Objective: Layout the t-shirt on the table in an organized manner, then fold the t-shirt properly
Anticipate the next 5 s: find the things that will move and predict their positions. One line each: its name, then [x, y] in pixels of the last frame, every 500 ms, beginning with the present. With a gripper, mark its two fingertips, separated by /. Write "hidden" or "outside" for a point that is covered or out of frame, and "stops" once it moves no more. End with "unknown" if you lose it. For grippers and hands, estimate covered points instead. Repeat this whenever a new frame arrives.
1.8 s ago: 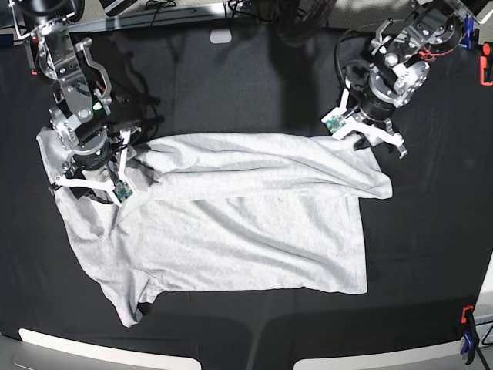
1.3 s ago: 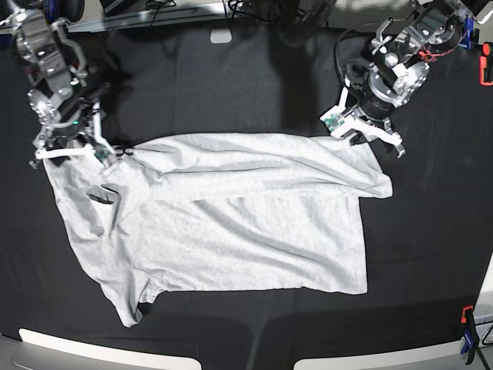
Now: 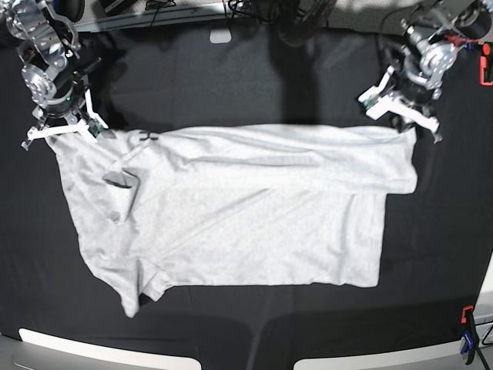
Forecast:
light grey t-shirt: [223, 207] [225, 179] [227, 151] [227, 144] stops
robot's left gripper: [407, 138]/[406, 136] [416, 94]/[415, 92] [415, 66]/[414, 65] [442, 73]/[435, 63] [443, 155]/[432, 146] [415, 248]/[406, 243] [419, 253]/[410, 252] [407, 237]/[402, 238] [391, 219]/[385, 218] [397, 227]/[378, 228] [416, 231]/[395, 234]
robot's right gripper: [59, 131]/[59, 132] [28, 105]/[27, 106] [21, 80]/[19, 83] [61, 85]/[51, 101] [91, 164]/[73, 176] [97, 227]/[77, 233] [115, 240]/[94, 245] [114, 238]/[93, 243] [112, 234]/[92, 239] stops

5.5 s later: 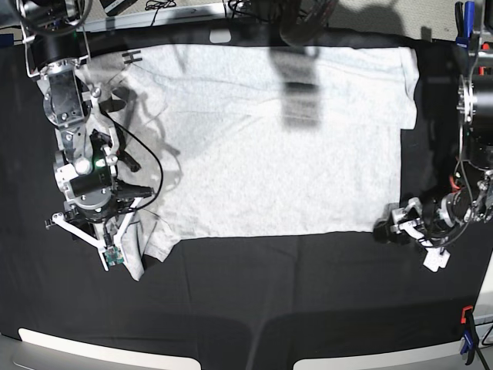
robot's left gripper: [392, 219]/[372, 222] [382, 221]/[364, 225] [374, 226]/[374, 226] stops
robot's right gripper: [114, 230]/[94, 235] [114, 231]/[94, 236] [127, 259]/[107, 262] [116, 263]/[100, 264] [132, 257]/[116, 257] [137, 261]/[137, 261] [144, 255]/[123, 260] [124, 266]/[123, 266] [123, 268]/[123, 269] [130, 266]/[115, 268] [137, 256]/[122, 257]

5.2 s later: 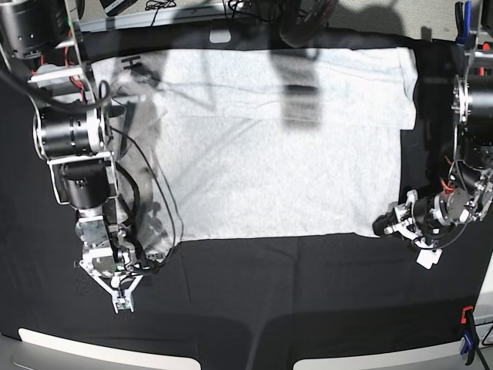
light grey t-shirt: [226, 146] [226, 151] [224, 153] [221, 154] [218, 156] [220, 150] [223, 144] stops
robot's left gripper: [374, 226]/[374, 226] [378, 238]/[378, 238] [380, 261]/[380, 261] [380, 252]/[379, 252] [386, 187]/[385, 186] [400, 169]/[400, 168] [400, 150]/[399, 149] [401, 143]/[387, 130] [382, 143]/[368, 130] [382, 144]/[369, 131] [397, 180]/[381, 170]
robot's right gripper: [121, 262]/[121, 262] [125, 270]/[124, 270] [122, 301]/[121, 301] [141, 283]/[140, 283] [139, 240]/[138, 240] [93, 196]/[92, 196] [90, 194]/[90, 194] [91, 189]/[91, 189] [101, 155]/[84, 160] [54, 127]/[35, 127] [51, 166]/[33, 165]

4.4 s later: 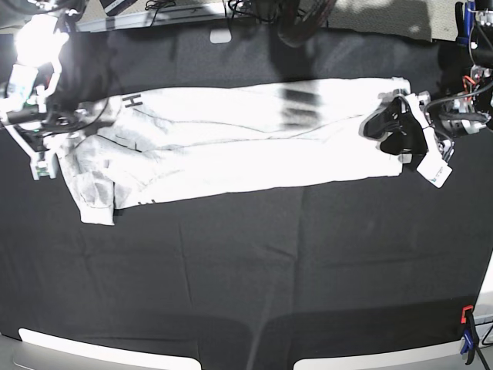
robot's left gripper: [382, 144]/[369, 131] [389, 174]/[375, 161] [429, 177]/[410, 171] [438, 177]/[413, 168] [395, 152]/[370, 134] [398, 146]/[374, 126] [381, 140]/[358, 117] [365, 155]/[344, 131] [342, 139]/[326, 121] [345, 132]/[329, 113] [328, 125]/[314, 104]
robot's right gripper: [65, 132]/[45, 133] [31, 150]/[13, 147] [63, 168]/[46, 169] stops

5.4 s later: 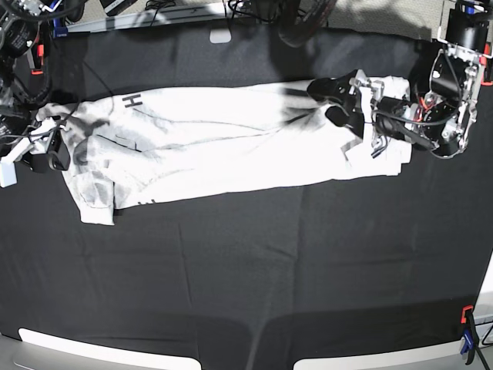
robot's left gripper: [330, 110]/[316, 89] [351, 92]/[341, 73] [318, 159]/[302, 137] [269, 176]/[248, 151] [242, 138]/[224, 121] [234, 140]/[218, 124] [266, 128]/[251, 113] [318, 132]/[304, 119] [391, 119]/[376, 107] [416, 119]/[401, 106] [400, 125]/[382, 115]
robot's right gripper: [63, 167]/[45, 168] [60, 168]/[42, 170] [68, 177]/[51, 179] stops

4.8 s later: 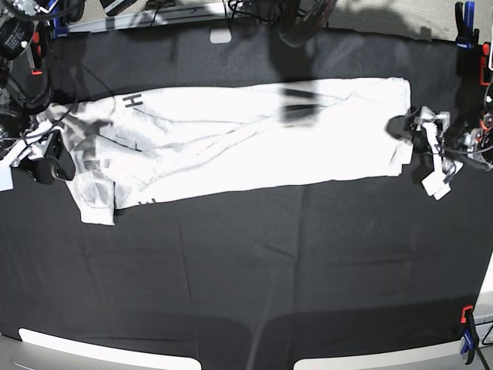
light grey t-shirt: [223, 141] [223, 141] [223, 141] [254, 143] [261, 143] [242, 143] [227, 142] [223, 142] stops
robot's left gripper: [414, 128]/[395, 116] [385, 121]/[367, 111] [381, 118]/[366, 110] [402, 135]/[401, 134] [439, 141]/[438, 141] [366, 161]/[365, 160] [308, 161]/[307, 161] [276, 169]/[268, 152] [321, 166]/[308, 149] [314, 145]/[302, 129] [314, 145]/[302, 129]
robot's right gripper: [67, 177]/[51, 179] [67, 177]/[51, 179] [67, 177]/[51, 179] [67, 177]/[51, 179] [67, 177]/[51, 179] [67, 177]/[51, 179] [67, 177]/[51, 179] [67, 177]/[51, 179] [67, 177]/[51, 179] [51, 197]/[33, 198] [60, 192]/[30, 193]

